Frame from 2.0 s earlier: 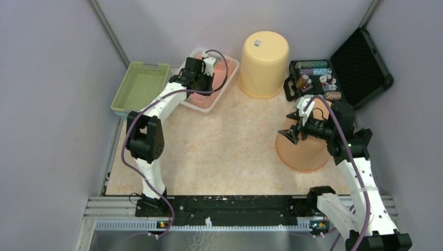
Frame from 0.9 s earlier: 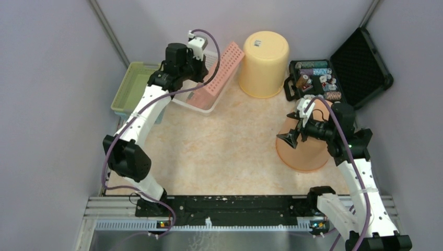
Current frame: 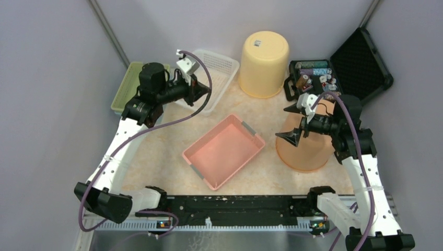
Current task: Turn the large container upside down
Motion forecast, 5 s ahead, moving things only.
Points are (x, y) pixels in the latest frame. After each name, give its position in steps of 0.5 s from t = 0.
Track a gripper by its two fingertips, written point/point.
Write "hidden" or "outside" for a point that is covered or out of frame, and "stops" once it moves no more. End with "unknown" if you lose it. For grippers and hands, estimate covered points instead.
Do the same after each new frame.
pink perforated basket: (224, 152) (224, 154) (225, 153) (224, 150) (224, 144) (231, 140) (221, 131) (219, 127) (218, 124) (217, 119) (212, 115)
robot's left gripper: (210, 89)/(210, 89) (207, 131)/(206, 153) (201, 160)/(195, 180) (205, 177)/(204, 178) (211, 174)/(211, 174) (218, 165)/(218, 165) (214, 140)/(214, 140) (215, 135)/(215, 135) (217, 119)/(217, 119) (215, 107)/(215, 107) (206, 100)/(206, 100)
robot's right gripper: (275, 133)/(283, 110) (276, 146)/(279, 121) (275, 147)/(278, 123) (275, 147)/(278, 122) (275, 150)/(277, 125) (275, 143)/(276, 116) (273, 138)/(274, 111) (260, 136)/(259, 110) (255, 127)/(257, 103) (252, 117)/(258, 96) (251, 112)/(259, 94)

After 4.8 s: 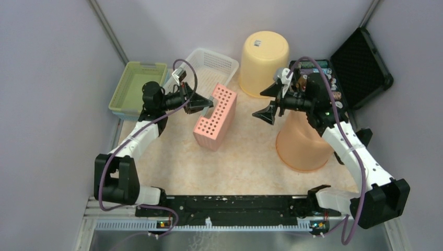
pink perforated basket: (215, 116) (209, 114) (214, 115) (221, 116) (222, 116) (219, 113) (212, 111) (206, 112) (208, 125) (210, 130) (212, 135)
robot's left gripper: (213, 103)/(213, 103) (202, 98)/(202, 98) (215, 100)/(215, 100) (225, 97)/(225, 96) (224, 95)/(224, 94) (218, 93)/(218, 93) (204, 91)/(204, 90) (189, 94)/(189, 94) (188, 109)/(188, 108) (186, 115)/(186, 115) (183, 119)/(184, 118)
robot's right gripper: (252, 114)/(259, 94) (251, 112)/(259, 94) (251, 123)/(252, 98) (242, 126)/(234, 101) (237, 120)/(225, 99) (232, 120)/(220, 98) (225, 121)/(216, 98) (232, 115)/(233, 95) (236, 114)/(242, 98) (241, 126)/(246, 108) (246, 131)/(249, 112)

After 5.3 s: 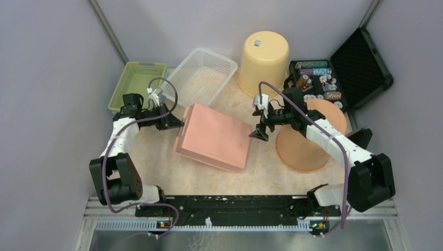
pink perforated basket: (213, 137) (212, 142) (214, 147) (215, 148) (214, 148) (208, 149) (194, 151) (180, 157) (180, 157) (180, 158) (176, 159)
robot's left gripper: (183, 124)/(184, 124) (181, 130)/(182, 130) (178, 134)/(180, 134) (175, 133)/(182, 133) (172, 125)/(184, 129) (168, 118)/(182, 126) (164, 116)/(179, 126) (163, 117)/(178, 128) (185, 122)/(191, 140) (216, 133)/(216, 153) (212, 146)/(213, 156)
robot's right gripper: (249, 135)/(252, 115) (250, 142)/(252, 122) (249, 147)/(250, 127) (250, 150)/(250, 129) (248, 152)/(248, 131) (246, 150)/(247, 129) (228, 150)/(227, 130) (213, 156)/(211, 136) (237, 144)/(234, 123) (252, 144)/(250, 122) (254, 146)/(253, 123)

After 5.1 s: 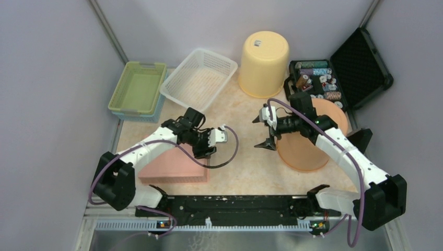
pink perforated basket: (176, 159) (165, 161) (159, 162) (152, 163) (147, 164) stops
robot's left gripper: (209, 147)/(210, 158) (198, 149)/(199, 161) (192, 153)/(193, 164) (183, 152)/(183, 162) (179, 157)/(179, 166) (177, 155)/(177, 164) (181, 120)/(185, 141) (192, 95)/(200, 112) (199, 98)/(205, 112) (203, 109)/(205, 112) (204, 104)/(206, 108)

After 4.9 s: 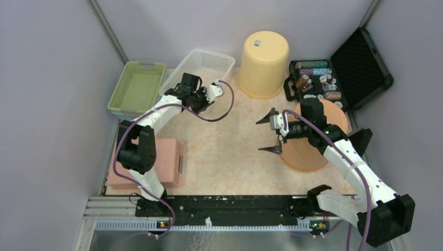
large white perforated basket: (198, 80) (201, 86) (201, 91) (204, 98) (211, 108) (228, 121) (243, 133) (242, 141) stops
robot's left gripper: (204, 106)/(205, 110) (204, 103)/(206, 106) (204, 107)/(206, 109) (206, 110)/(208, 113) (208, 115)/(209, 118) (212, 124)/(212, 127) (215, 136)/(215, 139) (215, 140)/(215, 143) (214, 142)/(214, 145) (213, 131)/(211, 148) (208, 118)/(211, 140)
robot's right gripper: (258, 148)/(256, 123) (259, 148)/(257, 123) (259, 148)/(257, 123) (260, 148)/(258, 123) (261, 145)/(259, 119) (261, 139)/(259, 112) (255, 133)/(253, 110) (250, 128)/(248, 115) (248, 125)/(248, 124) (245, 126)/(245, 125) (240, 124)/(239, 124)

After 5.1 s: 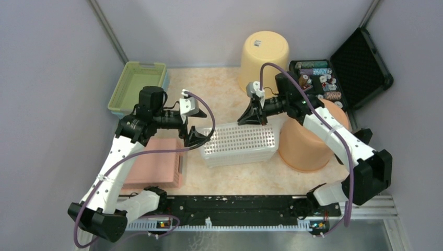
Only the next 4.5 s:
large white perforated basket: (239, 144) (234, 136) (232, 126) (231, 125) (229, 131) (230, 132) (231, 133) (232, 133) stops
robot's left gripper: (207, 117)/(210, 138) (206, 116)/(209, 139) (206, 117)/(208, 141) (204, 116)/(208, 138) (200, 110)/(208, 130) (201, 113)/(208, 133) (203, 118)/(208, 138) (205, 121)/(209, 142) (206, 125)/(208, 147) (206, 128)/(208, 148)
robot's right gripper: (237, 123)/(237, 122) (232, 111)/(232, 111) (232, 100)/(232, 100) (232, 96)/(232, 96) (233, 101)/(233, 101) (235, 103)/(235, 102) (235, 104)/(236, 104) (238, 105)/(238, 105) (242, 105)/(242, 105) (244, 107)/(244, 107)

